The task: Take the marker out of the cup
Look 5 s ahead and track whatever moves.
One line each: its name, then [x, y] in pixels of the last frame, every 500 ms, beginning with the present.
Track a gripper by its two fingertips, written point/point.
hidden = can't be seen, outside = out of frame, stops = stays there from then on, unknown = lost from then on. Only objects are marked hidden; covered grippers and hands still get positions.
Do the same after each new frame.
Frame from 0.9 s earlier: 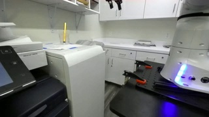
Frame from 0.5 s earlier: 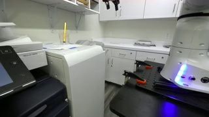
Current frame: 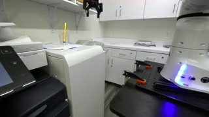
yellow marker: [65, 33] [65, 33] [65, 33] [65, 33] [64, 28] [63, 24] [63, 19] [63, 14] [63, 19] [64, 29] [67, 38]
black robot gripper: [88, 17]/[98, 18] [72, 21]/[84, 22] [64, 26]/[76, 26] [61, 28]/[71, 28] [61, 22]/[68, 22] [61, 16]/[65, 16] [61, 10]/[64, 10] [61, 4]/[64, 4] [60, 9]/[63, 8] [59, 20]/[62, 19] [59, 34]/[62, 33]

